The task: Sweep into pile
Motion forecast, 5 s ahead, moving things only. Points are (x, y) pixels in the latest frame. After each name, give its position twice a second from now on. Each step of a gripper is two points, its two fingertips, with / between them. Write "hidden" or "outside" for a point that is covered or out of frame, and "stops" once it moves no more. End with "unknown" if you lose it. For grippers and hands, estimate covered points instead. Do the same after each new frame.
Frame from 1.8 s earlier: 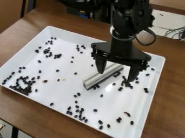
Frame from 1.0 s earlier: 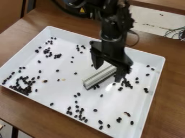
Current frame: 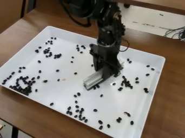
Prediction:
silver aluminium bar: (104, 75) (104, 74) (80, 58) (49, 49) (46, 52) (50, 55) (54, 58) (80, 69) (122, 86) (120, 78) (83, 60)
black beans: (71, 82) (71, 82) (71, 82) (71, 82) (72, 83) (72, 83) (73, 83) (77, 86) (85, 89) (88, 91) (88, 91)
small tan bean fragment: (64, 80) (64, 80) (64, 80) (64, 80) (64, 80) (64, 80) (64, 80) (73, 87) (88, 99) (95, 103) (95, 103)
black robot gripper: (97, 71)/(105, 80) (98, 71)/(106, 79) (74, 55)/(83, 61) (42, 47)/(52, 51) (39, 49)/(49, 54) (43, 53)/(53, 58) (48, 56)/(57, 61) (74, 68)/(85, 73) (116, 84)/(127, 91) (114, 77)/(125, 83) (77, 60)/(87, 64)

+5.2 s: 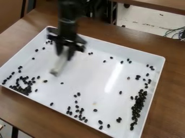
silver aluminium bar: (64, 56) (30, 60) (23, 64) (31, 71) (51, 78) (88, 91) (105, 97) (85, 84) (55, 67) (36, 61) (35, 55)
black beans: (88, 91) (88, 91) (88, 91) (89, 91) (90, 91) (91, 92) stops
small tan bean fragment: (95, 103) (95, 103) (95, 103) (95, 103) (95, 103) (98, 105) hidden hidden (107, 109) stops
black robot gripper: (59, 56)/(69, 60) (24, 58)/(34, 63) (16, 62)/(25, 68) (24, 72)/(33, 78) (45, 77)/(54, 83) (83, 90)/(92, 97) (100, 95)/(110, 103) (80, 83)/(91, 88) (49, 67)/(60, 70) (30, 62)/(40, 65) (30, 54)/(40, 57)

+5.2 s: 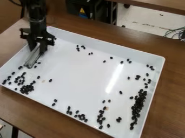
silver aluminium bar: (37, 52) (46, 51) (70, 57) (95, 63) (111, 75) (111, 76) (90, 68) (70, 63) (58, 62) (49, 61) (49, 61)
black beans: (93, 93) (93, 93) (94, 93) (96, 94) (97, 94) stops
black robot gripper: (32, 51)/(42, 54) (39, 49)/(49, 54) (64, 56)/(73, 61) (89, 62)/(98, 68) (106, 74)/(115, 81) (106, 74)/(116, 81) (86, 66)/(96, 71) (64, 62)/(75, 66) (51, 61)/(63, 63) (40, 61)/(54, 61) (34, 53)/(54, 54)

